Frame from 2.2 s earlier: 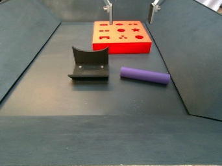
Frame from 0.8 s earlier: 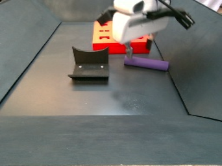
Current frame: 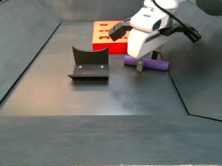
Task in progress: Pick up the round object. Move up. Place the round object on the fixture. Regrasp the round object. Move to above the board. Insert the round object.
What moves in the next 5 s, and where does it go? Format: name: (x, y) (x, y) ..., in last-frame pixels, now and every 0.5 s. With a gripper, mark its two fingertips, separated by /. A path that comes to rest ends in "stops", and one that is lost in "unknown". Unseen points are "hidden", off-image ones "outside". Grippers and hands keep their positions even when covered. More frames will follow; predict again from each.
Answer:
purple cylinder: (146, 63) (146, 63) (146, 62) (147, 60) (148, 53) (151, 41) (154, 25) (154, 13) (145, 7) (134, 4) (122, 6)
gripper: (140, 70)/(152, 61) (144, 68)/(149, 64) (145, 67)/(151, 63) (144, 66)/(149, 62) (146, 58)/(151, 55) (147, 48)/(153, 45) (151, 33)/(157, 30) (152, 17)/(160, 14) (138, 12)/(149, 11) (126, 9)/(139, 10) (114, 10)/(127, 10)

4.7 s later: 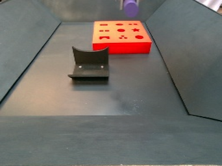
purple cylinder: (130, 3) (117, 8) (107, 10) (97, 12) (90, 16) (91, 35) (90, 50) (89, 52) stops
gripper: (121, 9)/(134, 10) (109, 13)/(122, 14) (98, 15)/(112, 17) (90, 14)/(103, 15) (83, 17)/(96, 17) (84, 39)/(96, 39) (84, 56)/(95, 56) (76, 50)/(100, 50) (72, 34)/(100, 34) (69, 10)/(98, 8) outside

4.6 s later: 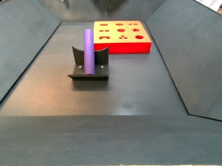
purple cylinder: (89, 52) (89, 52) (89, 52) (89, 52) (89, 52) (89, 52) (89, 52) (89, 52) (90, 47) (90, 42) (89, 28)
gripper: (69, 2)/(98, 1) outside outside outside outside outside outside (76, 20)/(103, 17) (78, 37)/(103, 34) (84, 36)/(95, 35) (81, 17)/(93, 14)

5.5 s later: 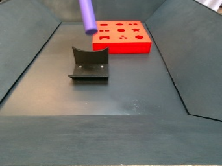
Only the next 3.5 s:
purple cylinder: (87, 8) hidden hidden hidden hidden (125, 0) (124, 2) (121, 10)
gripper: outside outside outside outside outside outside outside (114, 1)/(123, 1)

